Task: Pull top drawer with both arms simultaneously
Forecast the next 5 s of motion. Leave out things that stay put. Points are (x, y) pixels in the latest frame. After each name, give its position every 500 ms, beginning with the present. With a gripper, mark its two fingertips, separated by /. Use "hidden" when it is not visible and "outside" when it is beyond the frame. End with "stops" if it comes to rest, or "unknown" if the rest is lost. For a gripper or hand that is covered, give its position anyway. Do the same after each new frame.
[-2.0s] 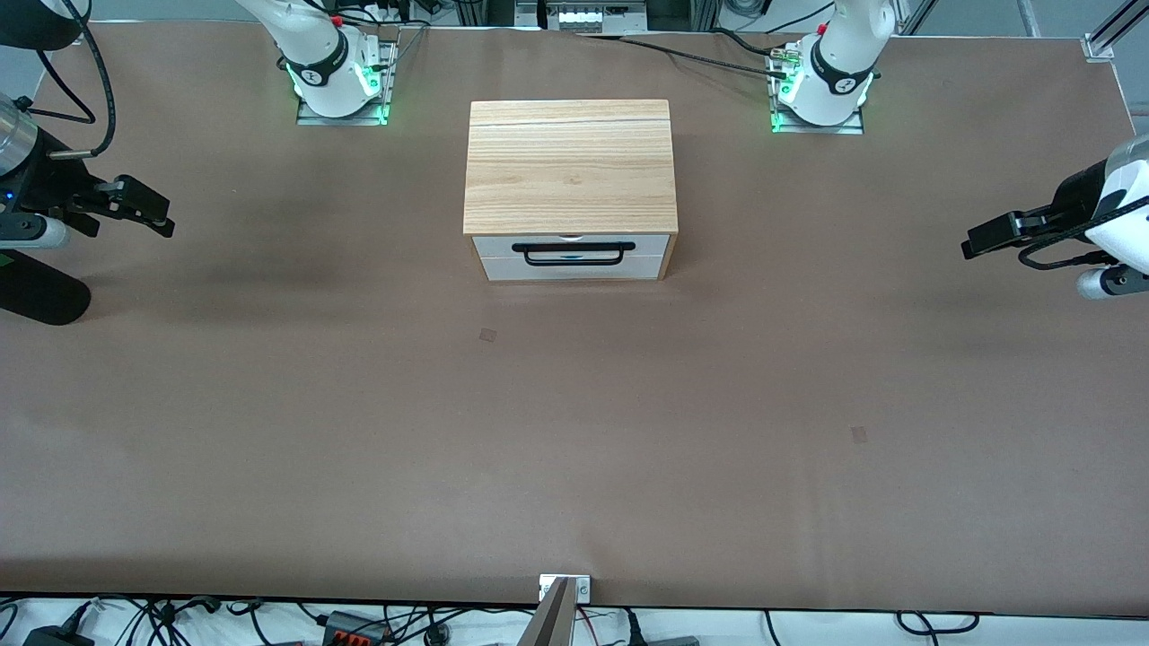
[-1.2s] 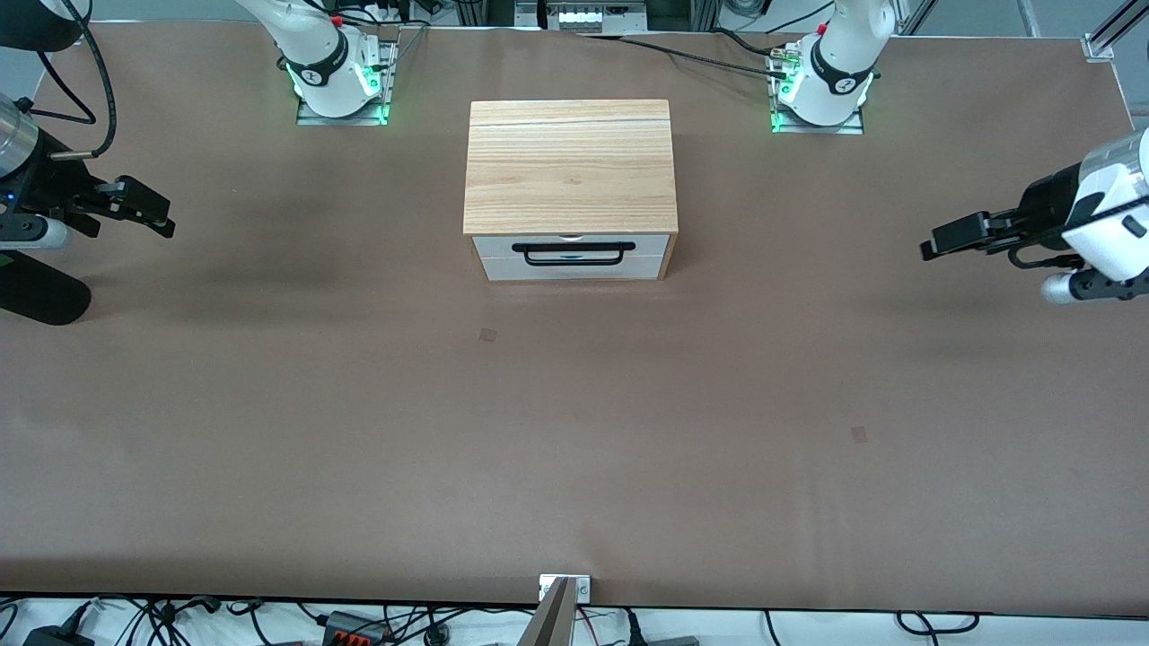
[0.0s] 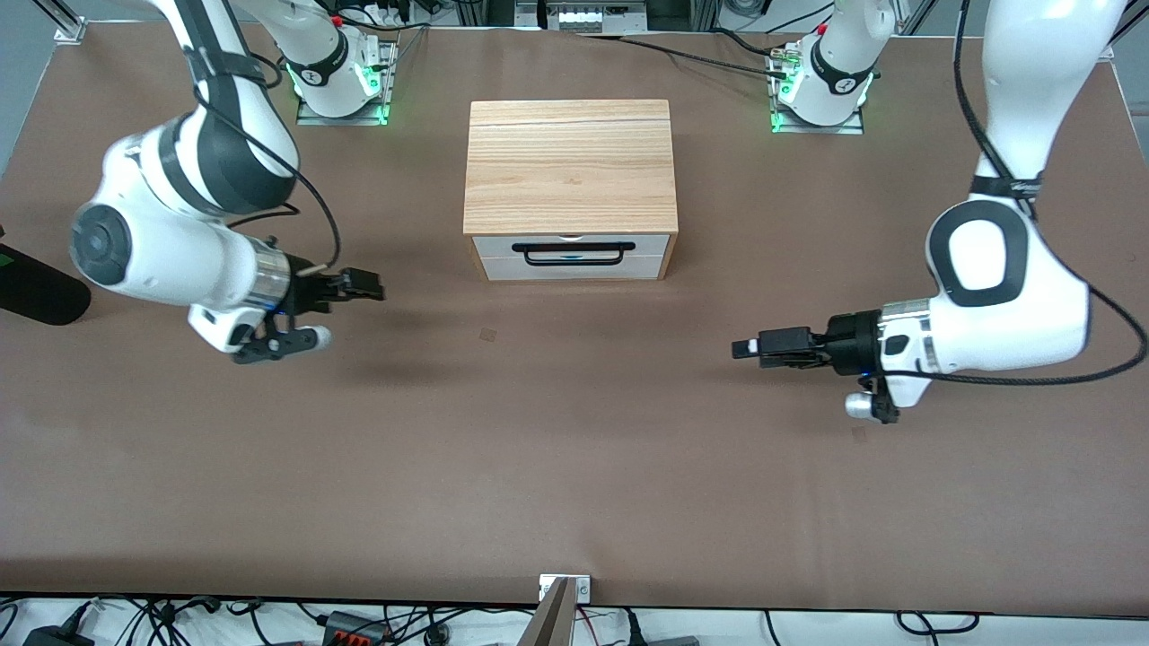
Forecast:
robot's left gripper: (732, 350)/(757, 360) (713, 351)/(725, 368) (666, 337)/(672, 356) (645, 307)/(647, 326) (621, 281)/(624, 298) (613, 267)/(616, 281) (613, 264)/(612, 275) (609, 248)/(606, 263) stops
robot's right gripper: (326, 306)/(375, 295) (420, 309)/(453, 291) (478, 306)/(491, 281) (522, 292)/(521, 273) (534, 267)/(531, 250) (547, 257)/(545, 247) stops

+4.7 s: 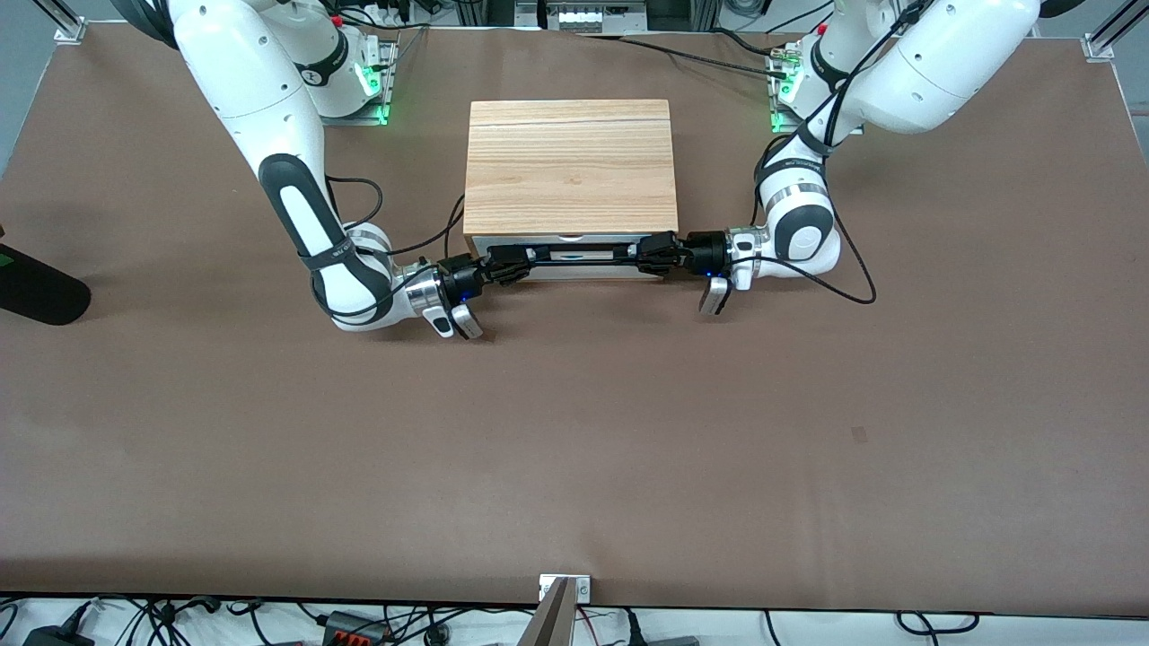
wooden drawer with white front and black handle: (571, 194) (571, 200) (571, 209) (574, 230) (576, 247) stops
robot's left gripper: (611, 255)/(611, 260) (611, 255)/(611, 259) (614, 272)/(613, 276) (616, 290)/(616, 294) (621, 309)/(622, 313) (621, 313)/(621, 317) (633, 326)/(635, 336) (656, 339)/(659, 355) (678, 352)/(680, 370) (721, 349)/(731, 369) (802, 327)/(823, 358)
robot's right gripper: (549, 255)/(549, 251) (549, 255)/(549, 252) (552, 272)/(551, 269) (553, 291)/(552, 288) (559, 312)/(558, 309) (556, 318)/(555, 315) (540, 334)/(536, 325) (506, 359)/(507, 352) (418, 366)/(430, 357) (335, 357)/(369, 351) (220, 333)/(277, 329)

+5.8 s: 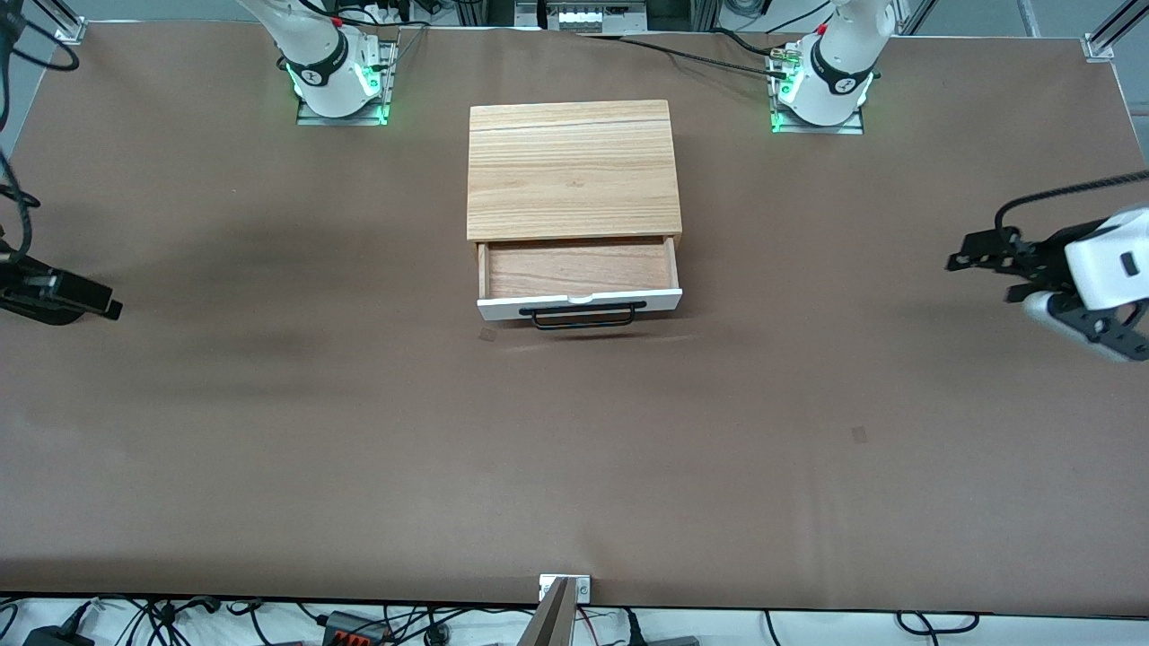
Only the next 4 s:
robot's left gripper: (947, 265)/(1001, 296) (978, 264)/(1044, 277) (973, 262)/(1041, 264) (971, 252)/(1040, 252) (988, 268)/(1057, 266) (988, 265)/(1058, 263) (975, 265)/(1046, 264) (980, 252)/(1052, 251) (983, 247)/(1056, 245)
robot's right gripper: (46, 305)/(116, 312) (65, 266)/(137, 271) (91, 243)/(159, 247) (91, 244)/(161, 246) (88, 242)/(158, 245) (83, 242)/(153, 244) (84, 244)/(154, 247) (79, 233)/(151, 232) (82, 231)/(153, 231)

